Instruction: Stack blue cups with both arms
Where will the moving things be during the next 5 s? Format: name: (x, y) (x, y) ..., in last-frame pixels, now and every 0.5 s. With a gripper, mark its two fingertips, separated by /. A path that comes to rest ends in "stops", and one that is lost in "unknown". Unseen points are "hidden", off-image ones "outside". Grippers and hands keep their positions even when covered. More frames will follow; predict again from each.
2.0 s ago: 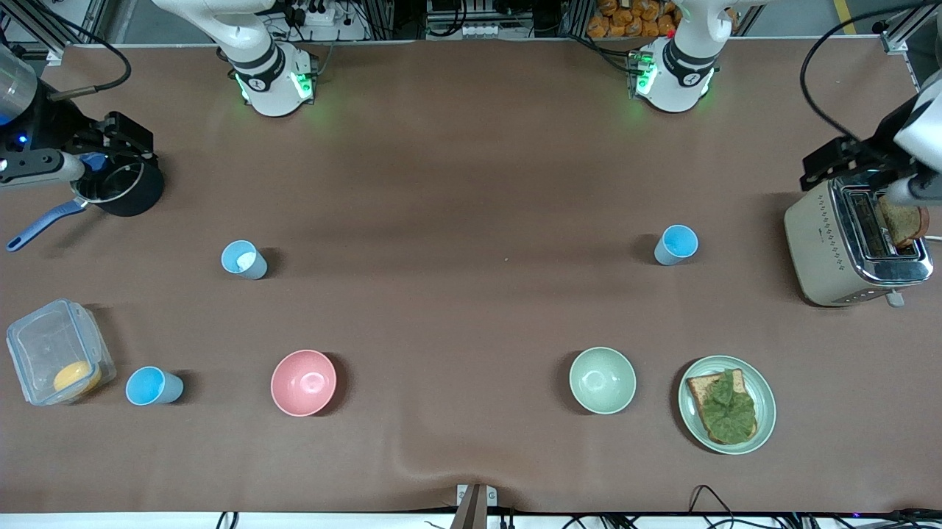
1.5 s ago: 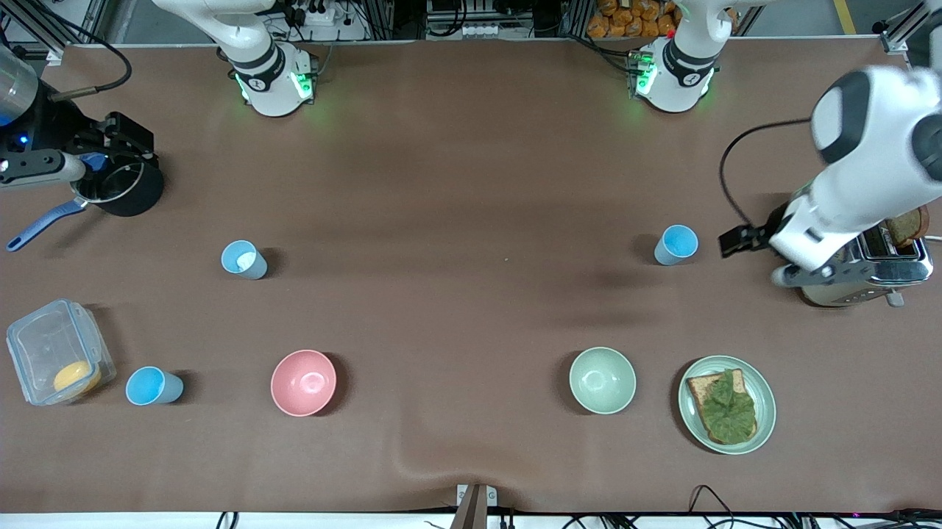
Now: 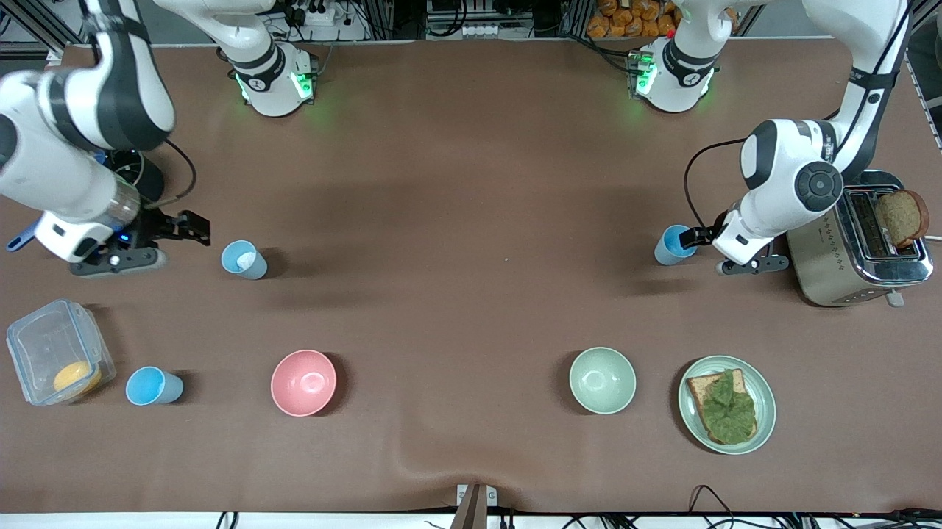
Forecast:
pale blue cup: (244, 260) (244, 260) (244, 260) (244, 260) (244, 260) (244, 260) (245, 261) (264, 261) (328, 244) (407, 220) (477, 199)
bright blue cup: (676, 245) (676, 245) (676, 245) (677, 246) (682, 247) (697, 250) (716, 257) (744, 260) (754, 259) (751, 258) (746, 258)
robot's left gripper: (686, 246)/(724, 242) (683, 245)/(721, 241) (678, 246)/(710, 243) (690, 246)/(694, 245) (693, 248)/(695, 248) (710, 251)/(712, 251) (729, 258)/(731, 258) (757, 262)/(760, 262) (801, 257)/(804, 256) (794, 257)/(797, 257) (761, 258)/(764, 258)
robot's right gripper: (157, 248)/(205, 240) (159, 255)/(204, 248) (173, 262)/(215, 255) (183, 268)/(224, 260) (194, 270)/(232, 262) (207, 269)/(233, 263) (223, 267)/(225, 266) (239, 262)/(240, 262) (313, 254)/(314, 253) (421, 208)/(422, 208) (461, 196)/(462, 196)

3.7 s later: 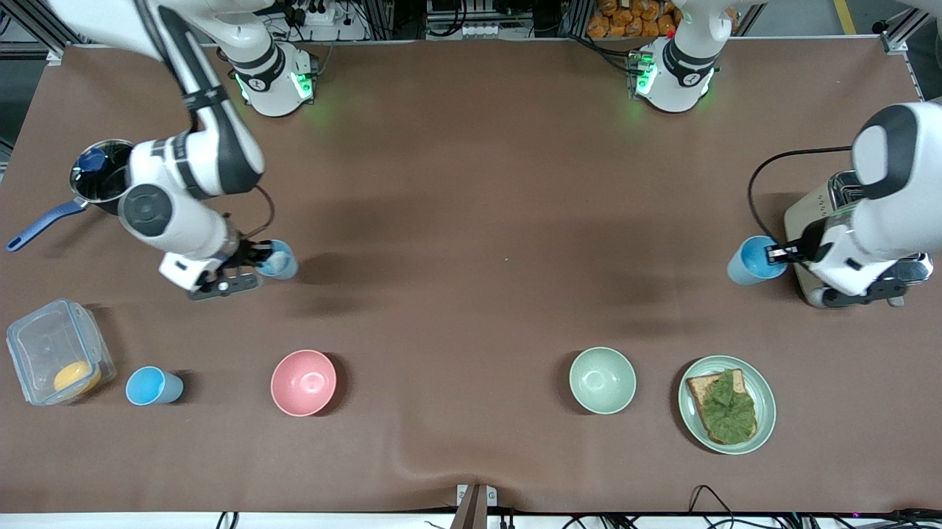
pale blue cup: (275, 260) (354, 236) (434, 212) (476, 200) (473, 203) stops
bright blue cup: (755, 260) (753, 259) (750, 258) (736, 260) (709, 265) (689, 267) (663, 260) (598, 239) (532, 224) (485, 209) (469, 197)
robot's left gripper: (773, 260)/(775, 259) (806, 256)/(809, 256) (783, 258)/(786, 258) (750, 259)/(753, 259) (720, 268)/(723, 268) (705, 268)/(708, 268) (676, 262)/(678, 261) (613, 240)/(615, 239) (550, 221)/(552, 221) (487, 208)/(489, 207) (484, 193)/(486, 192)
robot's right gripper: (257, 263)/(259, 263) (352, 240)/(354, 239) (444, 200)/(445, 200) (460, 198)/(461, 198) (458, 200)/(459, 200) (449, 203)/(467, 202) (421, 202)/(463, 203) (347, 223)/(396, 224) (221, 226)/(276, 224) (95, 200)/(154, 196) (103, 204)/(161, 201)

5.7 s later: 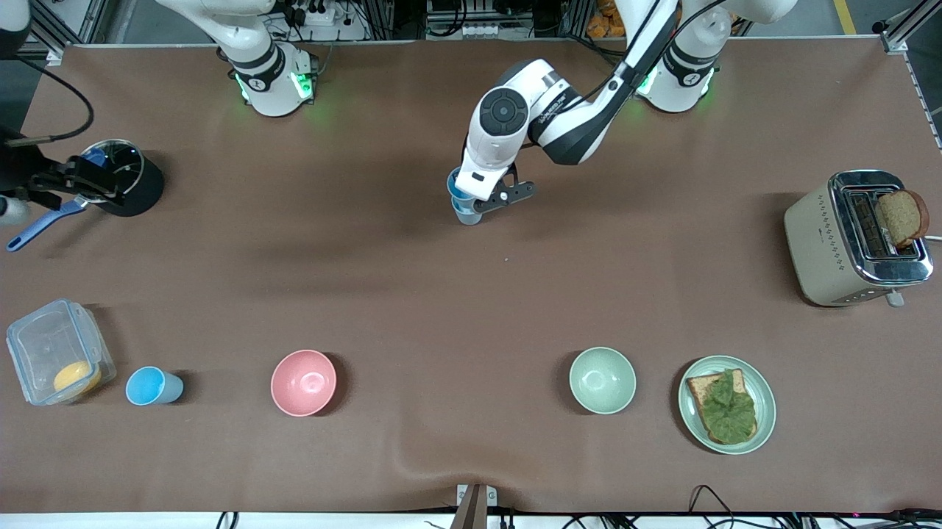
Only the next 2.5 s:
robot's left gripper: (478, 184)/(480, 184) (476, 188)/(481, 186) (466, 192)/(500, 180) (607, 243)/(652, 222) (745, 278)/(789, 252) (811, 237)/(864, 217)

